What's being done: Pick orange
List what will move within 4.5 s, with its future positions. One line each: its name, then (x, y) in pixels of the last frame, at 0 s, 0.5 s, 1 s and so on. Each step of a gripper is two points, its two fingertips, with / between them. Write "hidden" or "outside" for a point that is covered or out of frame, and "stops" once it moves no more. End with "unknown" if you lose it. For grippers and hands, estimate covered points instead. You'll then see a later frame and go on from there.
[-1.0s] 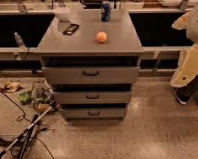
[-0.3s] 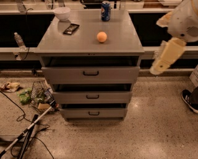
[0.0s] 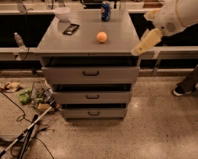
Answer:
robot gripper: (133, 53)/(144, 16) (123, 45)/(137, 18) (122, 48)/(137, 25) (115, 44)/(133, 24) (106, 43)/(124, 27) (103, 43)/(120, 27) (99, 42)/(114, 28) (96, 41)/(109, 28) (96, 39)/(103, 30) (94, 36)/(99, 28)

